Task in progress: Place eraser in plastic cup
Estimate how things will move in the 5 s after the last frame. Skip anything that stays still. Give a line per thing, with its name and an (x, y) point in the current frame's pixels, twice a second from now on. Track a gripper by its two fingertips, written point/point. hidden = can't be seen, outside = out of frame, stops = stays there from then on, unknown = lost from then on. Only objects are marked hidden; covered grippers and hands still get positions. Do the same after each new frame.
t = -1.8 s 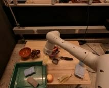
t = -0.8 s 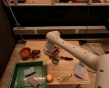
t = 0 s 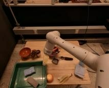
robot's right gripper: (46, 55)/(45, 64) (45, 56)/(43, 67) (42, 64)/(39, 78) (40, 66)/(37, 80) (34, 73)/outside (31, 74)/outside (31, 73)/(24, 87) (31, 71)/(25, 84) (32, 72)/(27, 85) (34, 70)/(28, 84) (35, 71)/(29, 85)

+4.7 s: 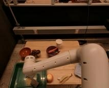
grey board eraser: (33, 82) (32, 82) (33, 83) (33, 82) (33, 81) (34, 77) (36, 69) (36, 62) (36, 62) (43, 55) (56, 49)
robot's right gripper: (35, 70)/(29, 84) (35, 72)/(28, 86) (35, 74)/(29, 87) (34, 74)/outside (32, 79)/(29, 86) (33, 77)/(32, 81) (34, 67)/(32, 70) (34, 61)/(33, 64) (34, 61)/(33, 64) (42, 54)/(40, 57) (55, 48)/(53, 50)

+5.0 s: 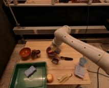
grey board eraser: (56, 49) (68, 47) (83, 53) (95, 66) (99, 73) (99, 73) (91, 66) (88, 61) (86, 57) (85, 56) (84, 56)
robot's right gripper: (55, 48)/(53, 50) (67, 45)/(64, 48) (82, 49)/(79, 52) (96, 64)/(92, 66) (99, 70)/(94, 71) (98, 70)/(94, 71) (91, 62)/(87, 63) (87, 58)/(84, 59) (86, 54)/(83, 55) (84, 54)/(81, 55) (84, 54)/(81, 55)

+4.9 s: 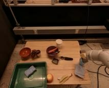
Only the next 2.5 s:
robot's right gripper: (84, 54)/(81, 55) (84, 54)/(81, 55) (86, 53)/(84, 54) (86, 53)/(83, 53) (85, 53)/(83, 54) (84, 53)/(82, 54)

